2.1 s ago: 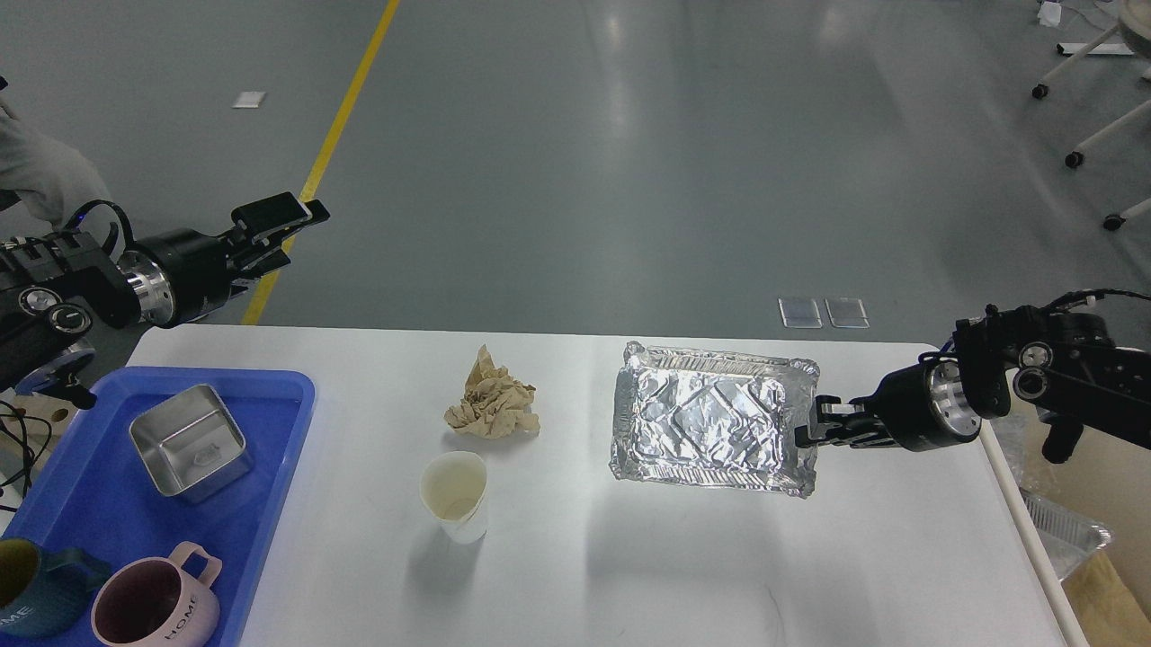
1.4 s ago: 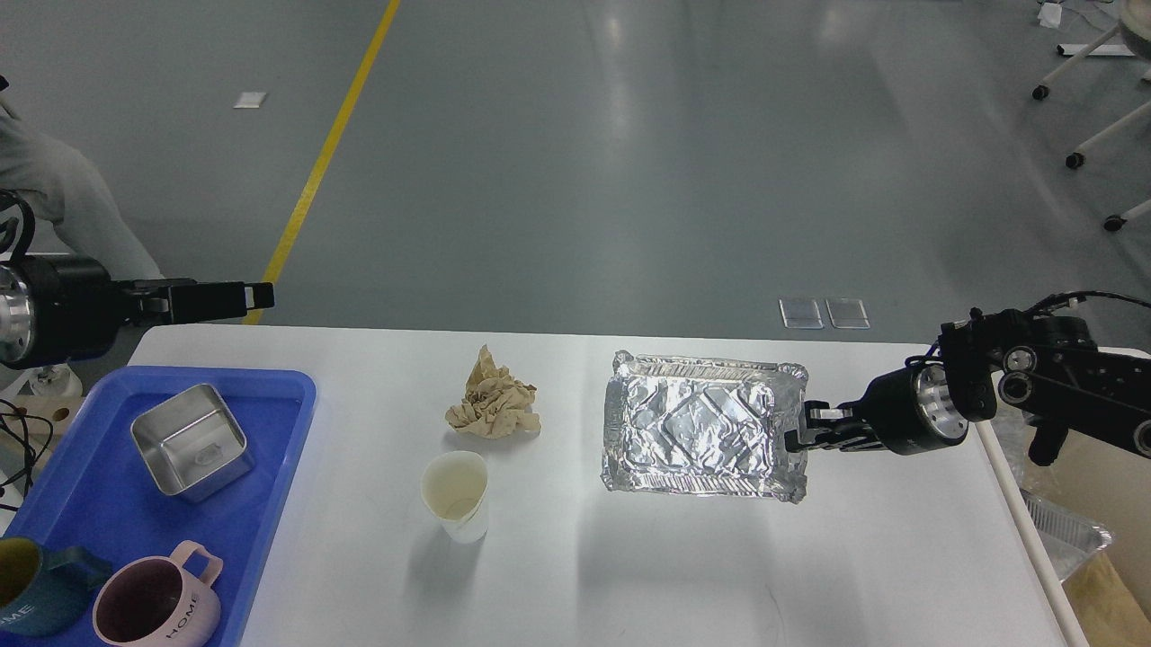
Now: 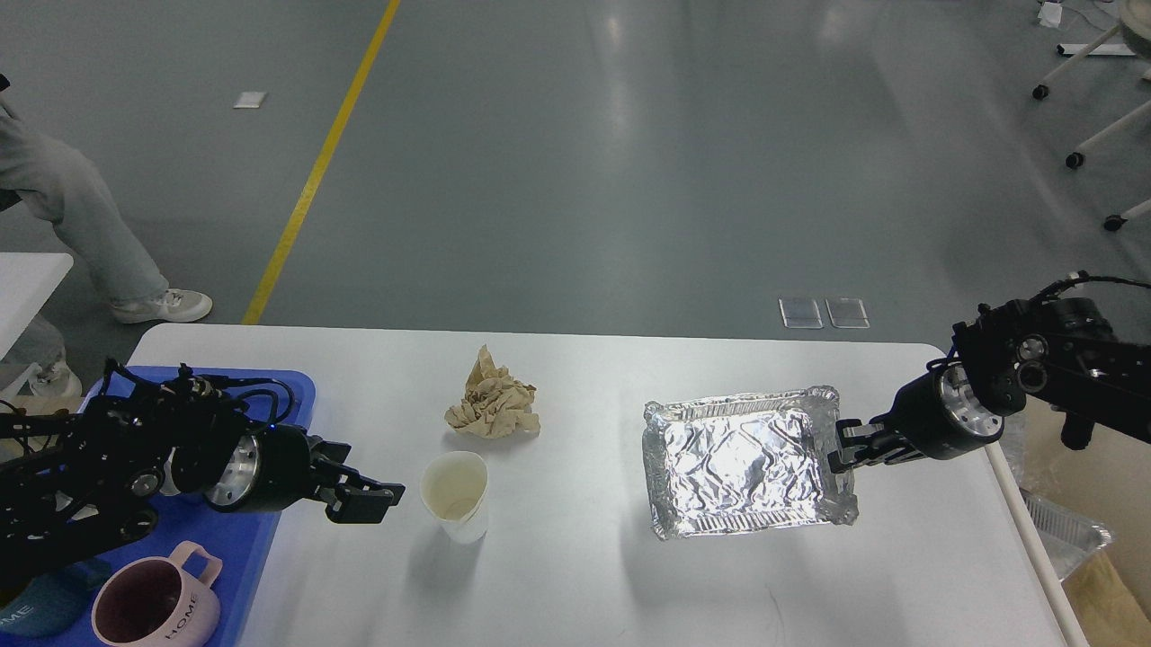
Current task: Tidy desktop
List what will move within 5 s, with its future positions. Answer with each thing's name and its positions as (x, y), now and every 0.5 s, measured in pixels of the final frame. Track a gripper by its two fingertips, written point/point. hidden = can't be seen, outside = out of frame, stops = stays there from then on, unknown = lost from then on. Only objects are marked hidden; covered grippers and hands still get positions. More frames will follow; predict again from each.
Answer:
aluminium foil tray: (748, 464) (750, 462) (754, 461) (760, 462) (758, 465) (761, 470) (757, 473) (731, 472) (717, 467) (708, 466) (707, 467)
white paper cup: (459, 496) (459, 496) (461, 498) (469, 496) (478, 460) (502, 348) (494, 259) (596, 340) (691, 408) (729, 453) (668, 499)
robot's left gripper: (402, 482)/(352, 445) (435, 477)/(390, 443) (453, 481)/(428, 464) (453, 473)/(453, 473) (464, 442)/(464, 442) (496, 307)/(496, 307) (468, 208)/(467, 208) (600, 314)/(599, 313) (676, 381)/(674, 380) (736, 417)/(722, 408) (751, 417)/(708, 395)
robot's right gripper: (825, 463)/(825, 463) (827, 464)/(827, 464) (834, 464)/(834, 464) (837, 464)/(837, 464) (835, 467)/(835, 467) (839, 474)/(839, 474) (833, 477)/(833, 477) (803, 473)/(803, 473) (794, 468)/(794, 468) (785, 463)/(785, 463) (785, 462)/(785, 462)

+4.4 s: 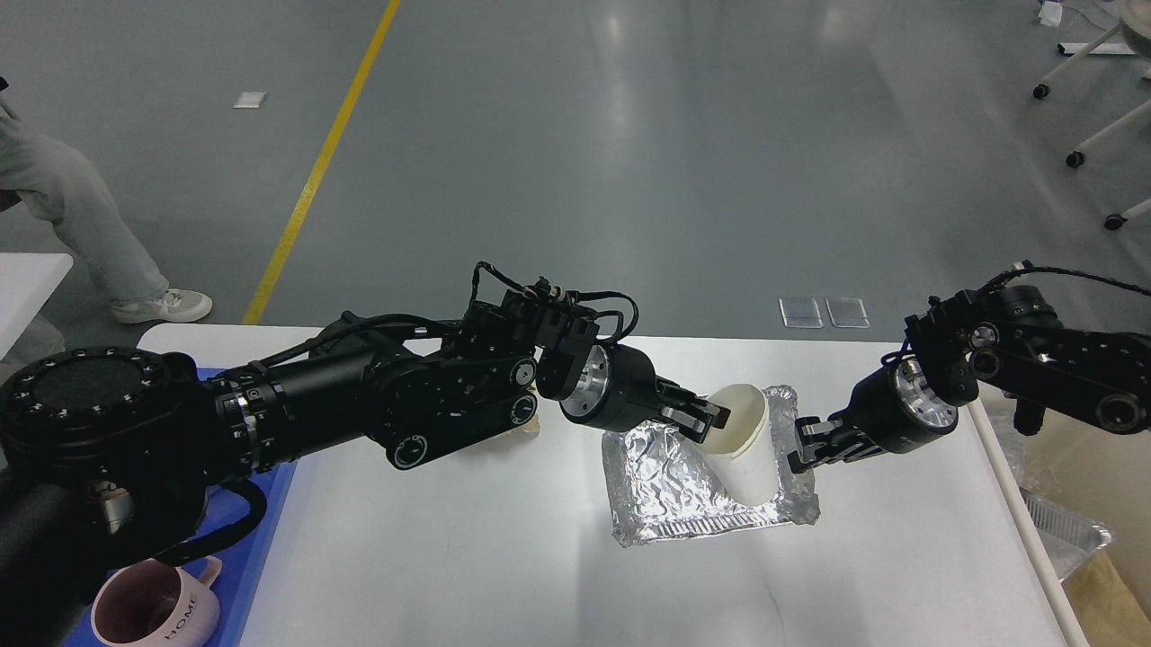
aluminium foil tray: (709, 465) (707, 467) (710, 478) (719, 493) (718, 471) (707, 408) (709, 410) (710, 411) (709, 416) (713, 424) (715, 425)
white paper cup: (741, 444) (680, 489) (643, 538) (651, 554) (648, 524) (628, 426) (631, 440) (633, 440) (634, 443) stops
robot's left gripper: (729, 413)/(722, 409) (747, 421)/(709, 401) (752, 405)/(702, 383) (688, 302)/(633, 298) (524, 236)/(478, 247) (449, 236)/(409, 256) outside/(190, 50) (115, 44)/(114, 110) (117, 262)/(52, 267) (46, 264)/outside (145, 266)/(79, 269)
robot's right gripper: (785, 463)/(785, 463) (786, 462)/(786, 462) (790, 470)/(790, 470) (797, 480)/(797, 480) (797, 469)/(797, 469) (787, 428)/(787, 428) (789, 432)/(789, 432) (790, 432)/(790, 432) (790, 438)/(790, 438) (793, 447)/(793, 447) (795, 447)/(795, 447)

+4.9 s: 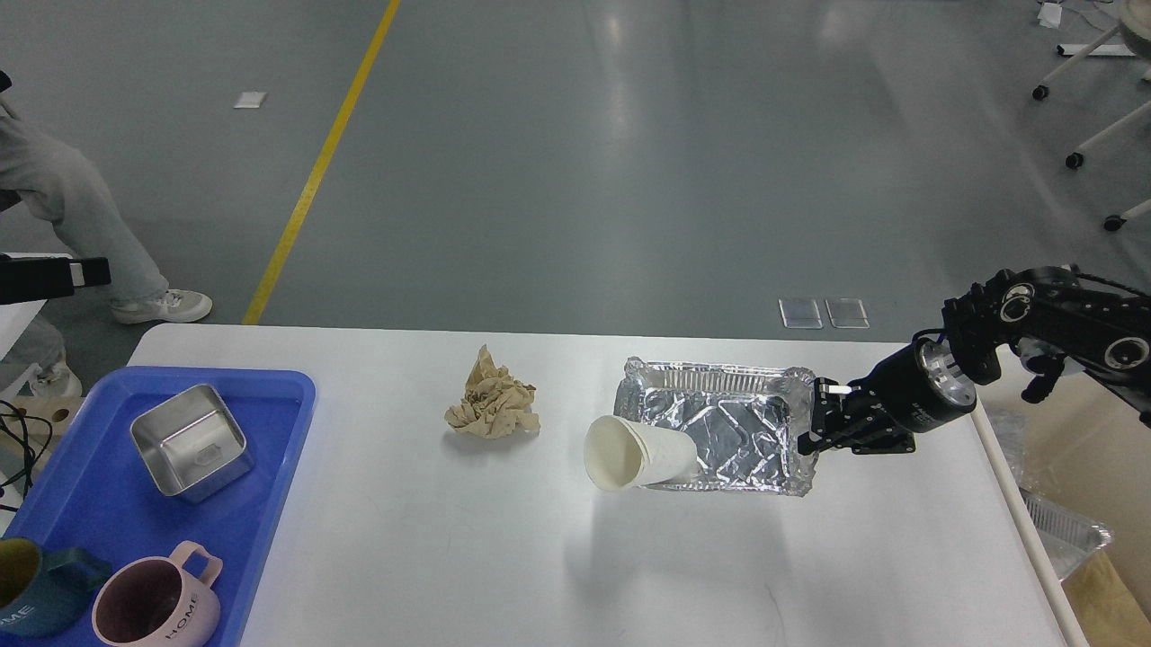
crumpled brown paper: (493, 401) (493, 401) (493, 401) (494, 405) (492, 409) (551, 266) (622, 197) (736, 276) (741, 350) (759, 379) (727, 434)
robot's left gripper: (120, 262)/(52, 263) (325, 309)/(270, 311) (457, 361)/(407, 344) (496, 393)/(468, 380) (478, 410)/(478, 410) (539, 262)/(539, 262) (630, 174)/(629, 174) (748, 254)/(746, 253) (743, 350)/(741, 348) (771, 371)/(753, 358) (789, 379)/(737, 344)

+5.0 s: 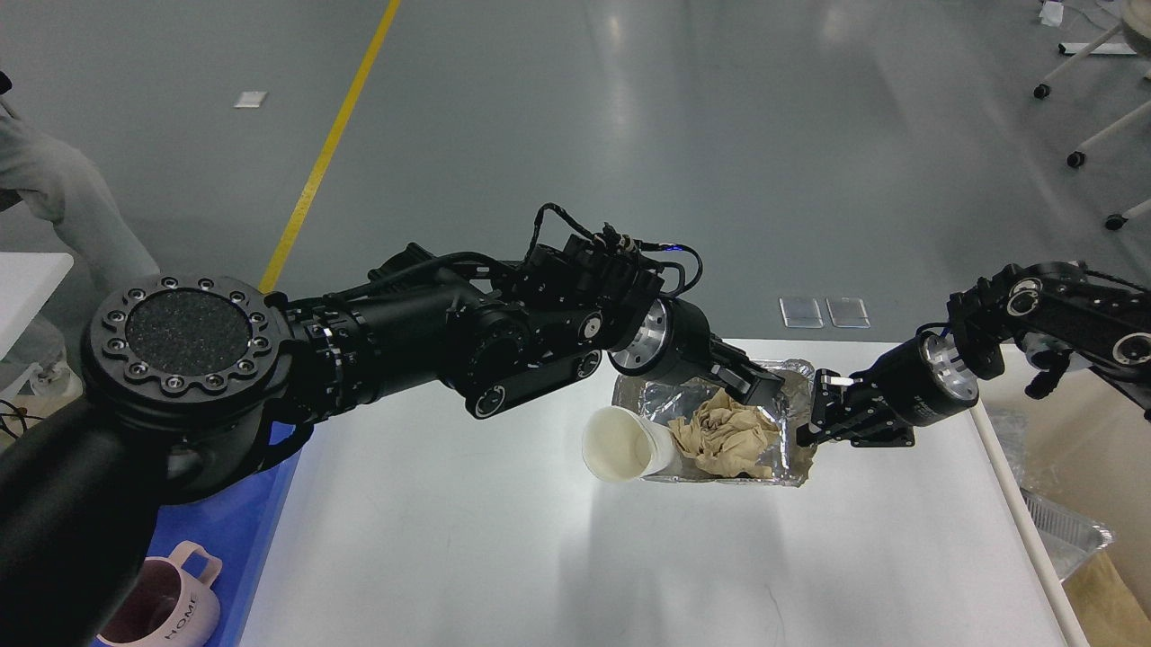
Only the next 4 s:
aluminium foil tray: (712, 419) (714, 419) (742, 374) (782, 328) (969, 368) (1089, 437) (1104, 493) (1074, 536) (1063, 525)
white paper cup: (628, 444) (629, 448) (654, 383) (694, 312) (921, 325) (1058, 372) (1108, 410) hidden hidden
crumpled brown paper: (727, 435) (727, 428) (750, 385) (786, 341) (985, 389) (1105, 451) (1118, 505) (1061, 555) hidden
robot's left gripper: (791, 377)/(739, 342) (739, 174)/(684, 184) (404, 56)/(392, 114) (252, 136)/(273, 196) (185, 143)/(222, 203) (164, 136)/(208, 196) (146, 136)/(198, 195) (149, 124)/(208, 185) (144, 110)/(210, 168)
robot's right gripper: (793, 439)/(793, 439) (795, 437)/(795, 437) (791, 421)/(791, 421) (845, 377)/(845, 377) (1015, 434)/(1015, 434) (1125, 512)/(1125, 512) outside outside (1139, 384)/(1093, 446)

